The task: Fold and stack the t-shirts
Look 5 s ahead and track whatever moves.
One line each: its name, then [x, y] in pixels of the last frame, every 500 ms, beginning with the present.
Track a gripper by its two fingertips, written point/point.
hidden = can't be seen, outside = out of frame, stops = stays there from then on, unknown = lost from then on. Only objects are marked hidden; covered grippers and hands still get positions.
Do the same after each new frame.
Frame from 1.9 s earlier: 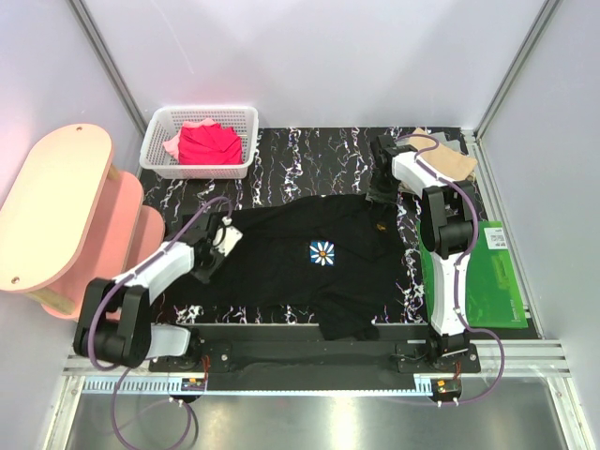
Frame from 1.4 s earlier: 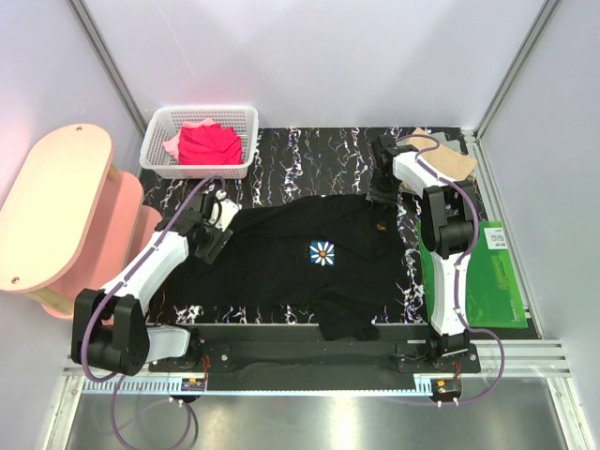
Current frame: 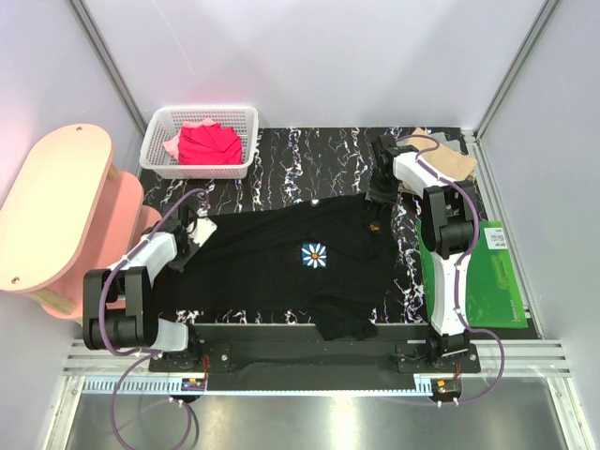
left gripper: [180, 272]/[171, 265] [195, 249]/[183, 238] [240, 224]/[232, 215] [243, 222]/[233, 213] [241, 230]/[228, 218] [240, 233]/[226, 219] [240, 234]/[226, 220] [239, 235]/[225, 221] [238, 235]/[224, 221] stops
right gripper: [368, 200]/[391, 203] [368, 199]/[391, 203] [359, 210]/[389, 215] [334, 231]/[369, 228] [328, 224]/[360, 218] [328, 225]/[355, 218] [333, 225]/[358, 220] [335, 227]/[361, 222] [331, 264]/[362, 256] [330, 240]/[372, 235] [361, 212]/[393, 218]

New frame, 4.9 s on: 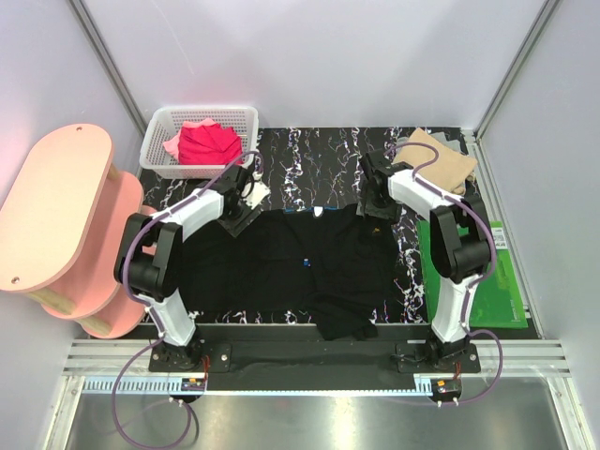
black t-shirt with daisy print: [283, 265] [284, 262] [286, 261] [287, 261] [287, 261] [287, 259] [286, 257] [286, 253] stops
left gripper: [234, 236]/[220, 223] [232, 243]/[218, 229] [232, 244]/[218, 229] [229, 243]/[215, 229] [220, 238]/[205, 225] [214, 233]/[198, 220] [211, 228]/[193, 216] [203, 224]/[188, 215] [197, 265]/[183, 254] [195, 297]/[180, 284] [197, 300]/[181, 286]
right gripper: [360, 216]/[394, 221] [364, 198]/[391, 202] [369, 201]/[395, 202] [359, 188]/[394, 191] [340, 213]/[381, 218] [338, 220]/[380, 228] [346, 217]/[387, 228] [351, 207]/[393, 215] [355, 255]/[399, 257] [358, 303]/[402, 302] [344, 321]/[383, 312]

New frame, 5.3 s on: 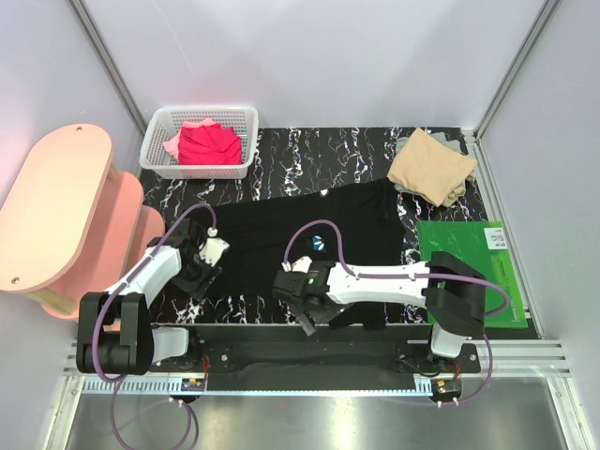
black t-shirt with daisy print: [286, 250] [286, 250] [287, 249] [291, 255] [294, 264] [294, 262] [295, 257] [296, 251] stops
left gripper: [197, 299]/[181, 285] [194, 293]/[180, 283] [192, 288]/[179, 280] [188, 284]/[178, 278] [184, 280]/[176, 276] [186, 254]/[178, 250] [193, 236]/[183, 228] [202, 231]/[188, 217] [215, 234]/[202, 221] [218, 243]/[205, 229] [215, 256]/[199, 237]
right gripper: [309, 334]/[339, 313] [314, 333]/[346, 310] [321, 324]/[348, 306] [327, 323]/[352, 308] [333, 327]/[359, 310] [335, 295]/[362, 281] [332, 258]/[358, 248] [326, 232]/[352, 223] [326, 226]/[358, 217] [332, 249]/[366, 245] [341, 288]/[374, 293]

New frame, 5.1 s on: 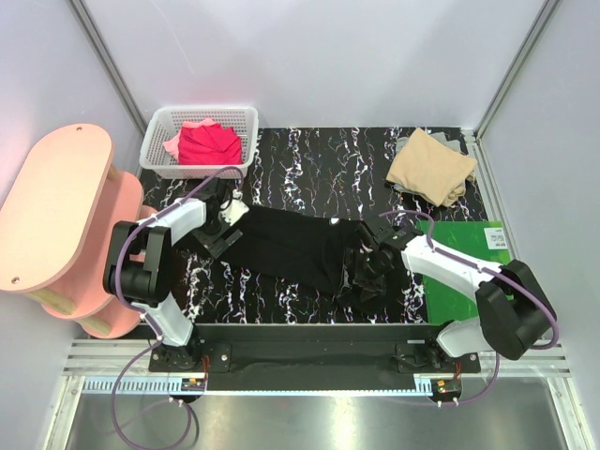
right gripper: [342, 292]/[375, 298] [338, 289]/[373, 292] [342, 280]/[384, 284] [349, 271]/[390, 278] [357, 265]/[394, 278] [365, 262]/[398, 278] [360, 256]/[392, 270] [356, 258]/[384, 272] [353, 267]/[374, 273] [351, 243]/[369, 245] [361, 246]/[388, 250]

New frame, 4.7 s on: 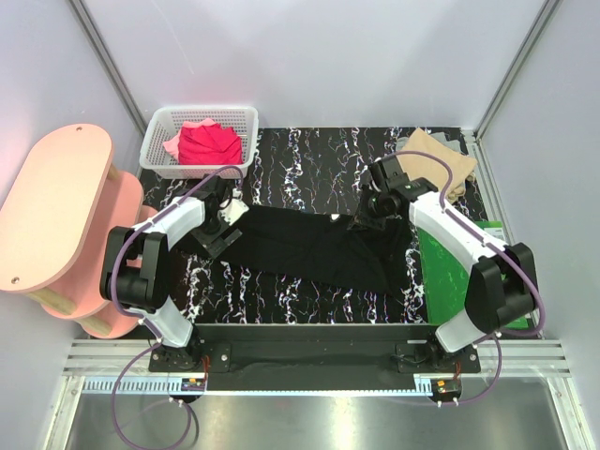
left gripper: [213, 257]/[196, 236] [213, 258]/[196, 237] [212, 258]/[195, 237] [210, 258]/[194, 237] [210, 258]/[194, 237] [210, 257]/[194, 237] [209, 260]/[193, 241] [204, 257]/[188, 239] [203, 243]/[186, 228] [213, 240]/[192, 221] [210, 258]/[188, 238]
right gripper: [351, 227]/[369, 230] [366, 257]/[399, 262] [358, 232]/[398, 240] [346, 249]/[376, 255] [347, 255]/[370, 251] [353, 237]/[378, 236] [355, 221]/[392, 222] [343, 274]/[380, 282] [344, 278]/[380, 287] [341, 262]/[378, 271] [347, 262]/[383, 270]

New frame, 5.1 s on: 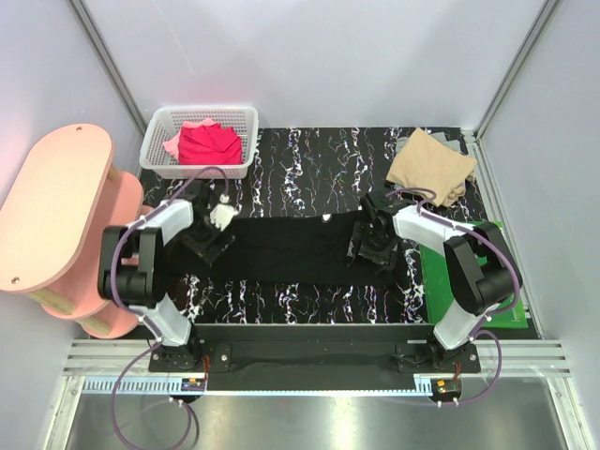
black t-shirt with daisy print: [286, 250] [279, 241] [287, 215] [287, 216] [287, 216] [287, 216] [288, 217] [293, 221] [295, 224] [297, 224] [300, 222]
left gripper: [209, 262]/[187, 242] [204, 290]/[180, 268] [227, 277]/[197, 251] [215, 260]/[188, 242] [211, 254]/[187, 239] [218, 259]/[194, 239] [228, 267]/[204, 243] [245, 278]/[225, 253] [240, 261]/[222, 241] [201, 218]/[188, 202] [178, 223]/[176, 195]
right gripper: [349, 262]/[384, 270] [343, 219]/[380, 225] [346, 169]/[378, 176] [339, 149]/[368, 155] [327, 154]/[357, 159] [311, 185]/[343, 187] [304, 204]/[336, 205] [318, 194]/[349, 195] [322, 184]/[354, 185] [289, 209]/[325, 212] [228, 290]/[263, 307]

